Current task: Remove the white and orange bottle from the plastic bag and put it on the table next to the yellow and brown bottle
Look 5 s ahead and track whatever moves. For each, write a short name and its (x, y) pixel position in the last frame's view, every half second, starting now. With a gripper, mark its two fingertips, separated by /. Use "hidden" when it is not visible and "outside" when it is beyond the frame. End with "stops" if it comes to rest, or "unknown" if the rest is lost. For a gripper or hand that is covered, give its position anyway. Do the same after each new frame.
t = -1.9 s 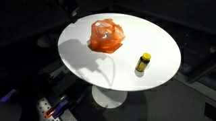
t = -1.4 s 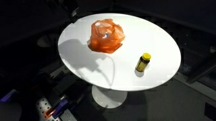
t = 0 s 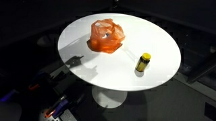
gripper: (114, 8)/outside (114, 18)/(101, 9) (121, 17)/(108, 8) (127, 23)/(115, 15) (123, 31)/(112, 23) (116, 34)/(107, 26) (111, 34)/(101, 26) (113, 31)/(103, 24) (114, 28)/(103, 21) (109, 32)/(99, 24) (109, 38)/(100, 30)

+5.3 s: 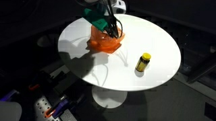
white and orange bottle: (105, 36) (105, 36) (105, 36) (105, 36) (105, 36) (106, 35) (111, 33) (120, 30) (131, 36) (129, 49) (126, 58)
gripper: (109, 40)/(100, 32) (109, 38)/(99, 32) (107, 37)/(100, 33) (108, 36)/(104, 34) (110, 37)/(104, 34) (109, 37)/(104, 35) (114, 33)/(109, 30) (124, 26)/(119, 22) (136, 31)/(131, 27) (135, 48)/(131, 43) (131, 55)/(128, 50)

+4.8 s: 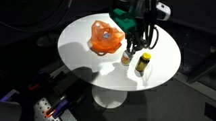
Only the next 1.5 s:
gripper: (132, 54)/(128, 49) (133, 52)/(126, 44) (124, 40)/(115, 32) (110, 34)/(100, 26)

